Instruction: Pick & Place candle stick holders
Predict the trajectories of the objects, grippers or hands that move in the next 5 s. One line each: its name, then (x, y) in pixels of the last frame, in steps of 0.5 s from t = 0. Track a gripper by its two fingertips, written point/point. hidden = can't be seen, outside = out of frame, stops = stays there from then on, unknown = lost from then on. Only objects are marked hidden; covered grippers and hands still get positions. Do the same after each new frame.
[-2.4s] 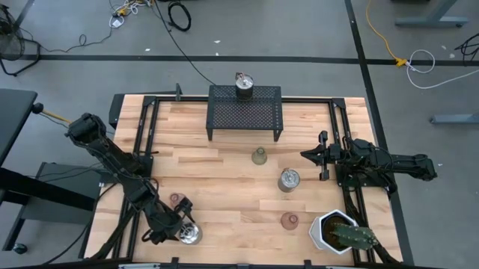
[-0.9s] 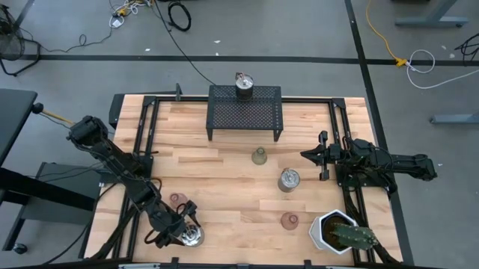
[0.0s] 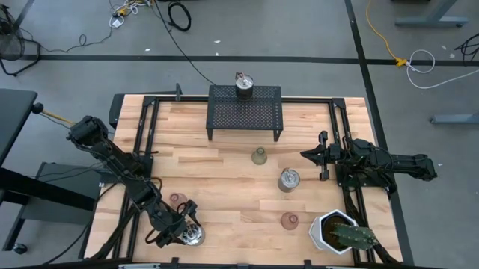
silver metallic candle jar: (193, 235) (194, 234) (196, 237) (200, 237) (207, 234) (217, 221) (224, 211) (227, 200) (226, 188) (221, 168) (217, 156)
robot's left gripper: (200, 228)/(185, 245) (200, 227)/(186, 244) (202, 230)/(188, 248) (206, 230)/(192, 249) (212, 227)/(198, 247) (222, 213)/(210, 235) (228, 199)/(218, 221) (231, 188)/(224, 210) (229, 175)/(224, 197) (222, 154)/(219, 177) (217, 141)/(217, 163)

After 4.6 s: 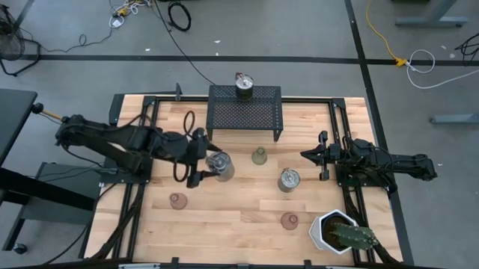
silver metallic candle jar: (221, 166) (216, 155) (209, 140) (205, 128) (202, 116) (201, 108) (203, 98) (207, 91) (207, 82) (204, 73) (205, 64)
robot's left gripper: (221, 152)/(219, 174) (216, 140)/(216, 161) (207, 124)/(208, 146) (203, 113)/(205, 136) (196, 99)/(204, 117) (195, 94)/(206, 110) (200, 84)/(211, 99) (200, 77)/(212, 92) (200, 69)/(213, 82) (196, 59)/(209, 73) (197, 50)/(210, 64)

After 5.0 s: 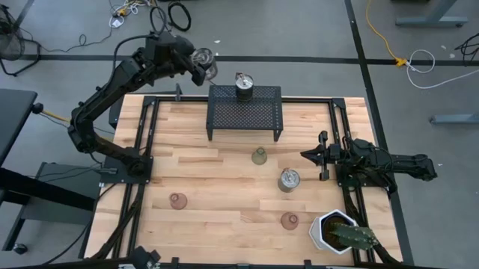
silver metallic candle jar: (205, 64) (208, 65) (214, 65) (218, 66) (219, 68) (220, 71) (221, 75) stops
robot's left gripper: (197, 50)/(210, 64) (199, 52)/(213, 65) (206, 53)/(219, 65) (212, 53)/(224, 66) (212, 54)/(224, 67) (214, 57)/(225, 70) (217, 61)/(228, 74) (217, 68)/(228, 79) (218, 67)/(229, 78) stops

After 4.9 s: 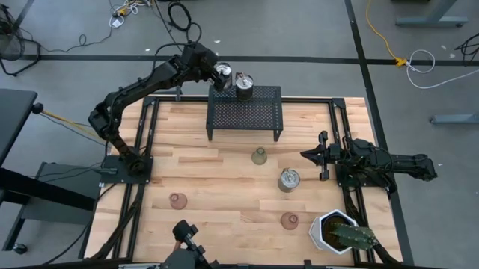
silver metallic candle jar: (222, 76) (222, 75) (222, 75) (222, 76) (223, 79) (223, 80) (223, 83) (224, 87) stops
robot's left gripper: (218, 64)/(229, 75) (219, 62)/(229, 75) (218, 62)/(229, 74) (218, 62)/(229, 74) (220, 66)/(231, 78) (219, 67)/(230, 79) (220, 70)/(229, 82) (220, 75)/(229, 89) stops

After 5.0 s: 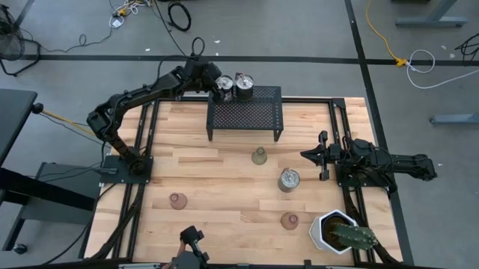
robot's left gripper: (221, 75)/(230, 90) (220, 74)/(230, 89) (220, 73)/(229, 88) (220, 74)/(230, 89) (221, 70)/(231, 85) (220, 63)/(230, 79) (216, 63)/(226, 79) (220, 75)/(229, 91) (219, 93)/(224, 111) (216, 112)/(218, 132) (214, 139)/(210, 160)

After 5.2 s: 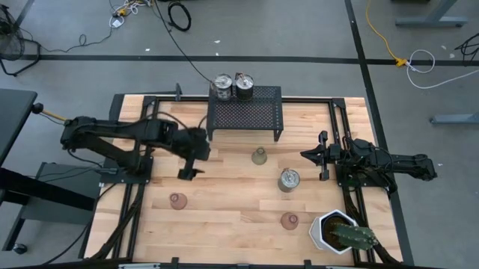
robot's left gripper: (211, 151)/(205, 171) (201, 170)/(191, 191) (189, 188)/(176, 208) (180, 189)/(169, 208) (182, 188)/(173, 208) (182, 189)/(173, 208) (180, 188)/(172, 208) (179, 191)/(173, 207) (180, 193)/(175, 206) stops

